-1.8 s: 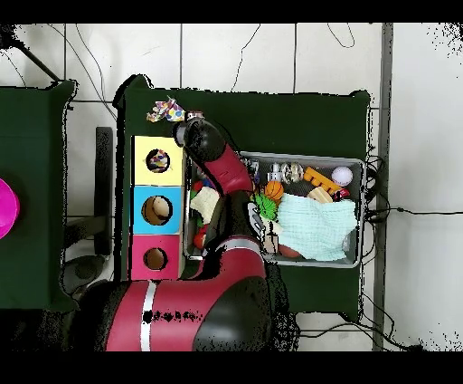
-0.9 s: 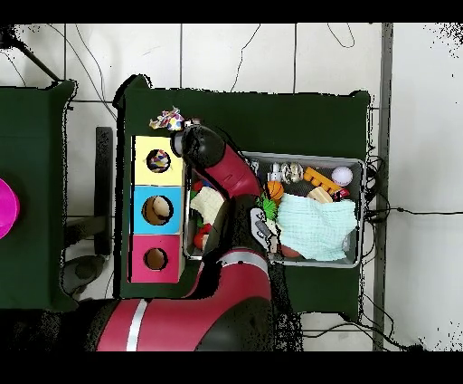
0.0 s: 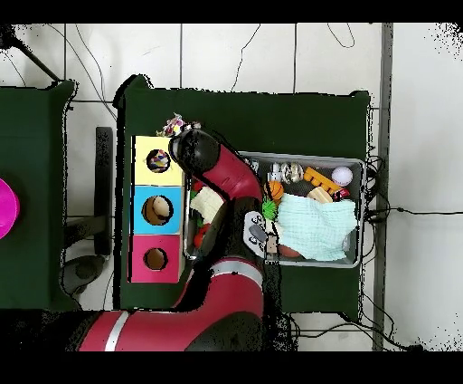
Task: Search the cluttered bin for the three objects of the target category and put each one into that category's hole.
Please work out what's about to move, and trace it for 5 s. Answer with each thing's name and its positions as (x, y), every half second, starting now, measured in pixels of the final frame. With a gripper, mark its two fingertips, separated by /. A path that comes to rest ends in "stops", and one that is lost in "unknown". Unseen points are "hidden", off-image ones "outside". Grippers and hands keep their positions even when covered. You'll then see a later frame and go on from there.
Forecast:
crumpled polka-dot paper: (173, 127) (171, 127) (169, 127) (168, 127) (168, 128) (168, 128) (167, 127) (165, 126) (161, 125) (155, 127) (153, 125)
gripper: (197, 138)/(197, 138) (188, 138)/(188, 138) (184, 137)/(184, 137) (184, 137)/(184, 137) (183, 137)/(183, 137) (182, 137)/(182, 137) (182, 137)/(182, 137) (180, 137)/(180, 137) (172, 134)/(172, 134) (165, 131)/(165, 131) (166, 129)/(166, 129)

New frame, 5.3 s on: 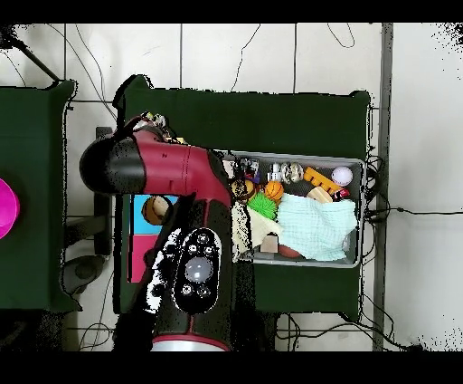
crumpled polka-dot paper: (153, 125) (151, 127) (149, 127) (145, 128) (141, 129) (138, 134) (138, 140) (139, 144) (142, 148) (143, 151) (143, 153)
gripper: (167, 129)/(167, 129) (163, 130)/(163, 130) (162, 135)/(162, 135) (154, 134)/(154, 134) (148, 134)/(148, 134) (151, 136)/(151, 136) (152, 141)/(152, 141) (155, 146)/(155, 146) (157, 149)/(157, 149) (159, 156)/(159, 156) (158, 157)/(158, 157)

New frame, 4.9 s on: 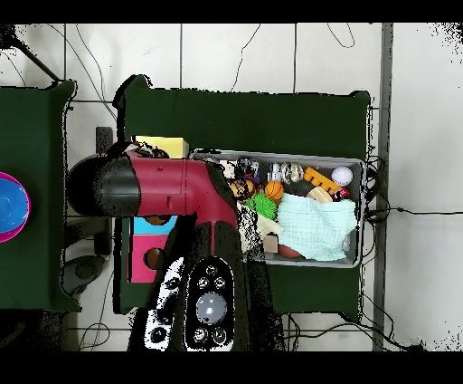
gripper: (158, 157)/(158, 157) (158, 161)/(158, 161) (159, 163)/(159, 163) (160, 165)/(160, 165) (160, 166)/(160, 166) (160, 166)/(160, 166) (160, 165)/(160, 165) (160, 164)/(160, 164) (164, 164)/(164, 164) (172, 165)/(172, 165) (175, 165)/(175, 165)

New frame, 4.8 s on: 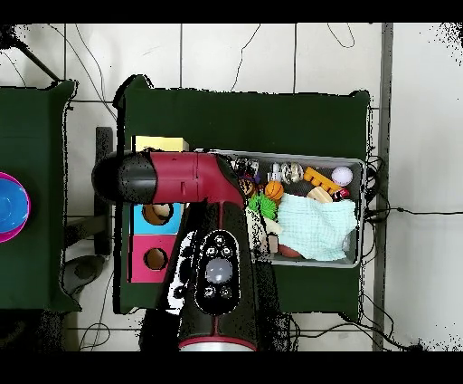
gripper: (174, 165)/(174, 165) (175, 161)/(175, 161) (172, 163)/(172, 163) (163, 165)/(163, 165) (160, 164)/(160, 164) (169, 157)/(171, 158) (166, 150)/(179, 159) (163, 151)/(176, 160) (159, 152)/(172, 161) (157, 153)/(171, 162) (152, 152)/(166, 160)

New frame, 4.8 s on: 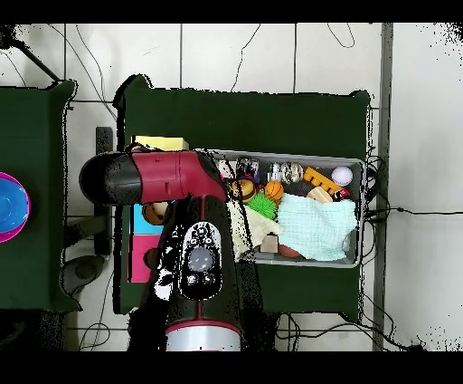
gripper: (155, 153)/(169, 161) (147, 152)/(161, 161) (149, 152)/(163, 160) (162, 155)/(165, 157) (166, 159)/(166, 159) (163, 162)/(163, 162) (160, 164)/(160, 164) (160, 162)/(160, 162) (164, 158)/(164, 158) (164, 156)/(164, 156) (166, 160)/(166, 160)

